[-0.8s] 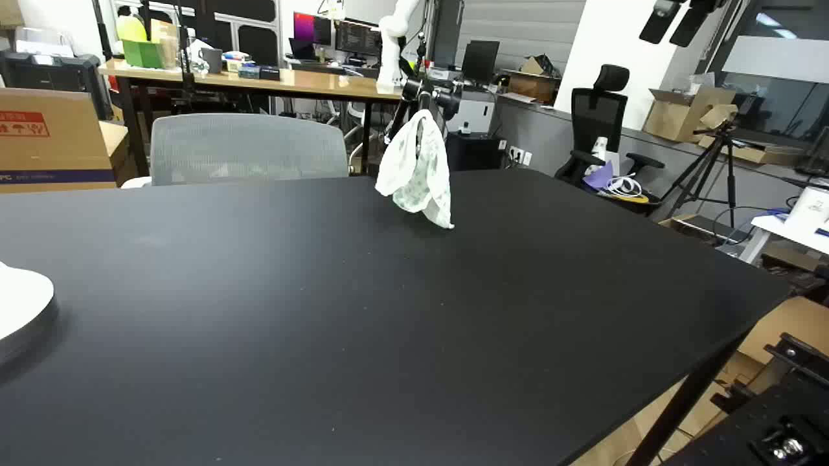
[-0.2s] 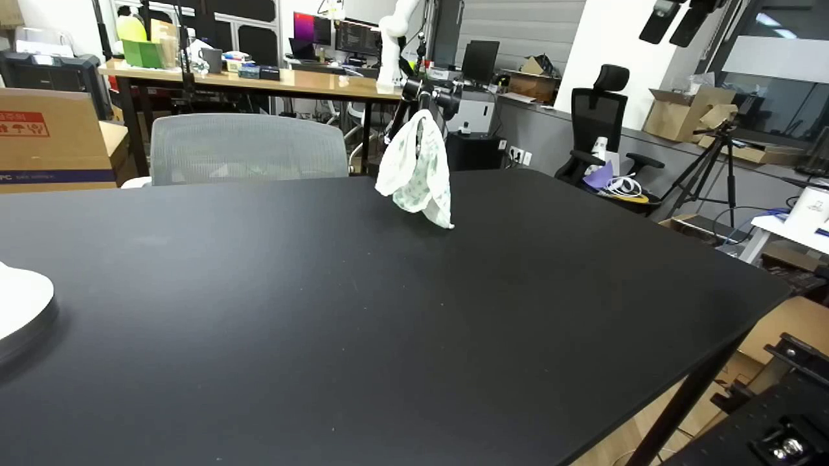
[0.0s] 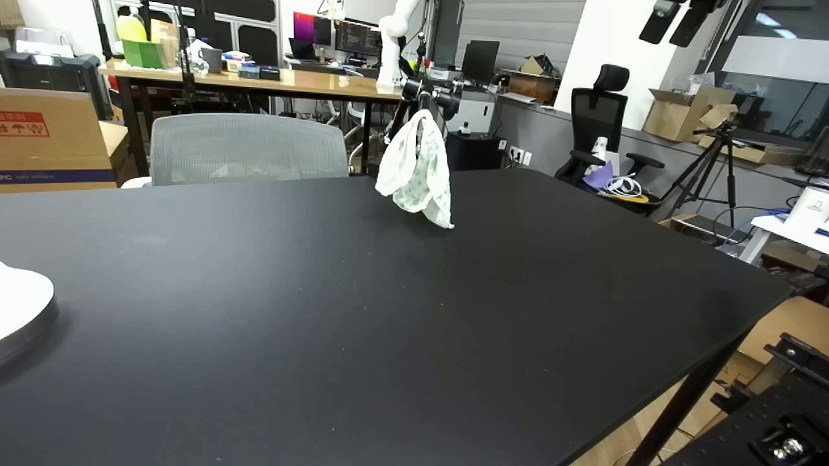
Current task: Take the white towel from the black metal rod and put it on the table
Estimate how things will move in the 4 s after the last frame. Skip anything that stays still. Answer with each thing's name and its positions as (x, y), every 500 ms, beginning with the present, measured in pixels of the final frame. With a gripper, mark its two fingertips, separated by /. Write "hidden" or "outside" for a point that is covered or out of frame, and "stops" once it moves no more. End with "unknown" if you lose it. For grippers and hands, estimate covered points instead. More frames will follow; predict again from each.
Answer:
white towel with green pattern: (418, 168) (418, 168) (418, 168) (418, 168) (418, 168) (418, 169) (419, 170) (414, 189) (378, 263)
robot gripper: (650, 41)/(679, 45) (600, 58)/(632, 56) (505, 98)/(547, 104) (456, 103)/(503, 107) (413, 108)/(462, 112) (418, 119)/(446, 122) (417, 127)/(427, 128) (387, 153)/(392, 155) (386, 213)/(392, 215)

